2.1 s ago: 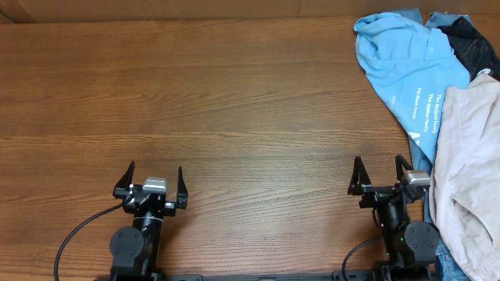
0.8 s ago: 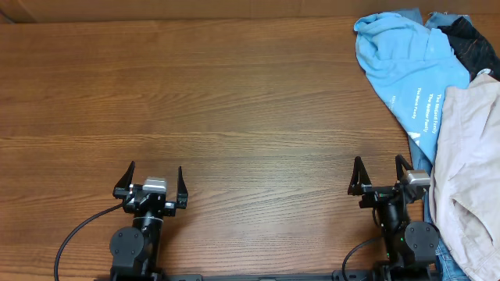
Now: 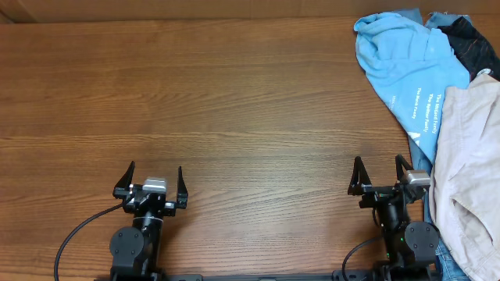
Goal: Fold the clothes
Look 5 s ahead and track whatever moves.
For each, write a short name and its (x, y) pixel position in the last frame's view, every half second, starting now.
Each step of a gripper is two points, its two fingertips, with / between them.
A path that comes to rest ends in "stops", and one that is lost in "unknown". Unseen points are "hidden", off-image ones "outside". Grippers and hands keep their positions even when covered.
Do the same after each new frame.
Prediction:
beige shorts: (471, 176) (471, 176) (471, 176) (471, 176) (471, 176) (469, 172) (466, 168) (466, 168) (466, 168) (463, 167) (439, 140)
robot's left gripper: (134, 163)/(178, 167) (139, 164)/(182, 167) (133, 158)/(179, 162) (130, 142)/(177, 146) (134, 140)/(180, 145) stops
robot's right gripper: (357, 158)/(396, 157) (355, 160)/(393, 158) (374, 148)/(416, 154) (377, 122)/(420, 134) (426, 157)/(461, 184) (433, 179)/(436, 182) (360, 101)/(367, 103) (388, 119)/(415, 131) (418, 165)/(439, 183) (423, 170)/(423, 170) (400, 110)/(400, 111)

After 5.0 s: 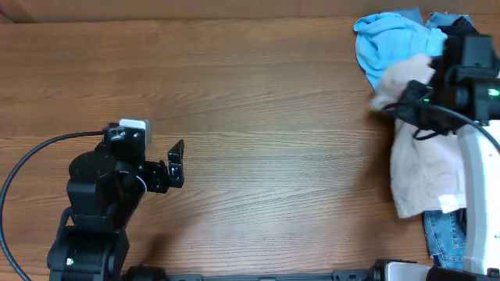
beige shorts: (439, 140) (394, 126) (358, 119) (338, 116) (338, 116) (332, 117) (322, 120) (312, 123) (232, 126) (214, 128) (214, 128)
robot's left gripper: (133, 136)/(180, 141) (133, 136)/(180, 141) (133, 136)/(180, 141) (142, 129)/(185, 130) (188, 132)/(224, 133) (231, 134)/(265, 140) (246, 146)/(258, 146) (210, 139)/(210, 139) (104, 122)/(139, 103) (149, 168)/(184, 152) (176, 208)/(207, 190)
robot's right gripper: (400, 110)/(400, 111) (312, 90)/(312, 90) (269, 76)/(300, 77) (364, 95)/(364, 95) (369, 96)/(390, 101) (367, 97)/(393, 104) stops

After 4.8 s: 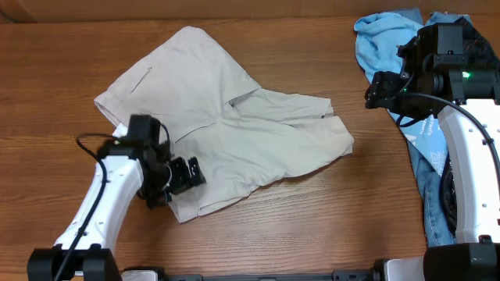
beige shorts: (214, 128) (214, 128) (200, 130) (185, 133) stops
robot's left gripper: (171, 198)/(204, 181) (191, 203)/(197, 199) (154, 195)/(154, 195) (101, 189)/(113, 173) (112, 185)/(121, 173) (125, 177)/(138, 166) (131, 195)/(145, 184) (134, 203)/(149, 191) stops
robot's right gripper: (366, 96)/(394, 103) (366, 97)/(394, 104) (364, 97)/(395, 105) (341, 116)/(368, 123) (292, 118)/(319, 118) (285, 153)/(311, 154) (276, 169)/(302, 168) (270, 161)/(294, 160) (279, 161)/(304, 164) (268, 158)/(290, 162) (272, 154)/(296, 158)

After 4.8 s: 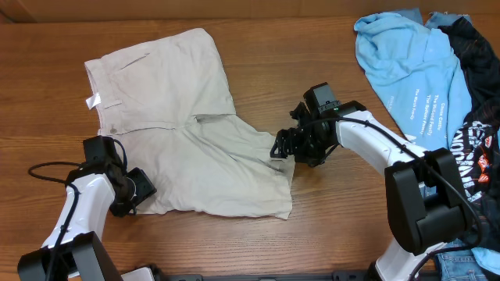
beige shorts: (183, 134) (183, 134) (185, 134) (193, 132) (203, 129) (210, 127) (210, 127) (210, 127) (210, 128) (214, 130) (222, 135)
robot's right gripper: (272, 156)/(296, 159) (272, 152)/(296, 156) (268, 154)/(290, 158) (288, 152)/(288, 152) (317, 127)/(322, 129) (321, 135)/(339, 141) (307, 87)/(327, 89) (259, 98)/(279, 97) (240, 105)/(257, 104) (260, 113)/(260, 113) (228, 126)/(234, 121)

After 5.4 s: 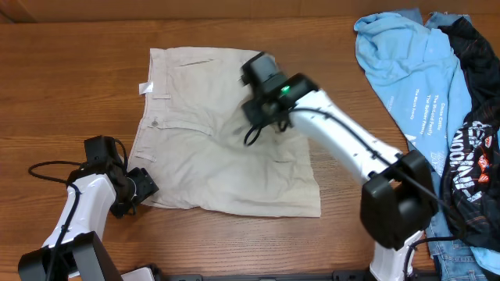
beige shorts: (223, 137) (224, 137) (224, 137) (226, 135) (227, 135) (227, 137) (227, 137) (227, 137) (227, 137) (232, 135) (240, 134)
robot's right gripper: (256, 114)/(278, 103) (295, 80)/(321, 81) (258, 110)/(281, 107) (277, 99)/(278, 99) (244, 82)/(245, 82) (268, 81)/(284, 77) (293, 90)/(309, 96) (276, 99)/(291, 106) (280, 103)/(285, 107) (298, 100)/(298, 100) (360, 83)/(372, 86)

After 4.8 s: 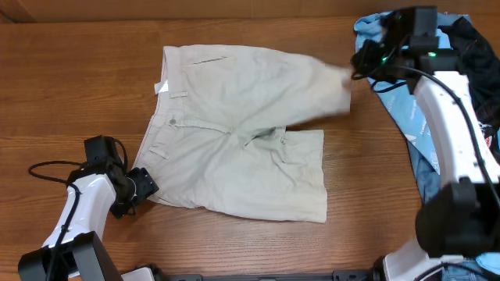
robot's left gripper: (130, 205)/(151, 189) (130, 205)/(151, 189) (130, 205)/(151, 189) (130, 205)/(151, 189) (130, 205)/(151, 189) (130, 206)/(151, 190) (124, 197)/(148, 181) (109, 117)/(140, 104) (181, 96)/(191, 96) (186, 106)/(199, 106) (177, 111)/(194, 110)
robot's right gripper: (353, 62)/(358, 64) (356, 95)/(373, 99) (332, 82)/(354, 88) (334, 80)/(334, 80) (343, 41)/(343, 41) (338, 62)/(365, 63) (344, 93)/(371, 96) (348, 89)/(386, 97) (325, 143)/(327, 144) (313, 165)/(316, 166) (314, 171)/(320, 173)

